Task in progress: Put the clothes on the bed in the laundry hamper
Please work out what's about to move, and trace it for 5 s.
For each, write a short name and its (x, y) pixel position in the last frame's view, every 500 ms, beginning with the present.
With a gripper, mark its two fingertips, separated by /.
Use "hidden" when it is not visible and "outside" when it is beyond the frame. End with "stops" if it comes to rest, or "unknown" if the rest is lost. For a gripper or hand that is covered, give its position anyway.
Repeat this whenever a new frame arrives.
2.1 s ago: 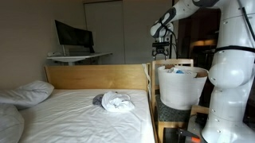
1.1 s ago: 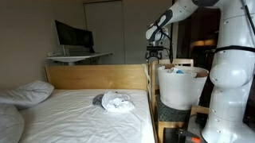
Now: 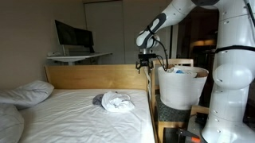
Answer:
gripper: (150, 73)/(140, 74) (148, 74)/(138, 74) (134, 85)/(124, 85) (130, 90)/(120, 89) (130, 96)/(120, 96) (122, 102)/(113, 103) (118, 101)/(108, 102) (125, 99)/(116, 100) (125, 99)/(116, 99) (112, 109)/(101, 109) (119, 101)/(110, 102)

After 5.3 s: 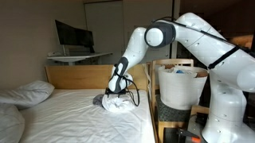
white garment: (118, 102) (118, 102) (118, 102) (118, 102) (118, 102) (119, 101) (122, 94) (123, 90) (123, 85) (123, 81) (115, 79)
gripper: (118, 98)/(109, 97) (117, 97)/(107, 97) (114, 103)/(105, 102) (112, 104)/(104, 104) (110, 104)/(107, 104) (111, 98)/(110, 98) (120, 86)/(119, 86) (121, 77)/(120, 77) (124, 66)/(123, 67) (122, 68)/(121, 68) (115, 66)/(114, 66)

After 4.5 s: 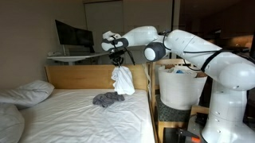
white garment: (123, 81) (115, 79) (111, 78) (110, 77) (117, 75) (118, 73) (118, 73) (124, 66) (146, 65) (142, 66) (145, 66)
gripper: (122, 68)/(121, 68) (114, 66)/(113, 66) (109, 65)/(108, 65) (109, 66)/(108, 65) (116, 61)/(115, 61) (119, 62)/(118, 62) (117, 60)/(116, 60) (125, 53)/(124, 53) (146, 53)/(146, 53) stops

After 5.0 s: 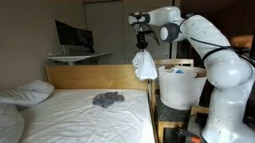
white garment: (145, 66) (151, 54) (162, 47) (178, 43) (185, 63) (187, 70) stops
gripper: (144, 53)/(144, 53) (150, 40)/(149, 40) (163, 33)/(162, 34) (179, 29)/(178, 29) (190, 26)/(185, 26) (175, 32)/(167, 33) (154, 45)/(146, 46) (137, 57)/(129, 57) (137, 58)/(130, 57) (138, 67)/(132, 68) (134, 76)/(128, 77)

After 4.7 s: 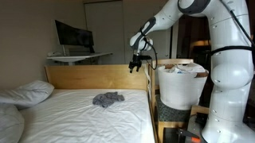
gripper: (137, 72)/(131, 73) (134, 76)/(128, 77) (134, 76)/(128, 78) (128, 89)/(122, 92) (125, 98)/(119, 103) (116, 91)/(111, 96) (119, 102)/(114, 108) (118, 101)/(112, 106) (120, 91)/(115, 96) (125, 96)/(123, 98) (127, 98)/(123, 102)

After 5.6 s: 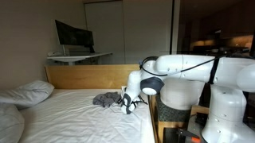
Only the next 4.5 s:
gripper: (125, 96)/(119, 102) (123, 97)/(118, 103) (125, 97)/(120, 103) (126, 98)/(124, 101) (125, 99)/(125, 100) (124, 97)/(124, 98) (117, 94)/(117, 94) (115, 94)/(114, 94) (113, 89)/(113, 90) (113, 99)/(112, 103)

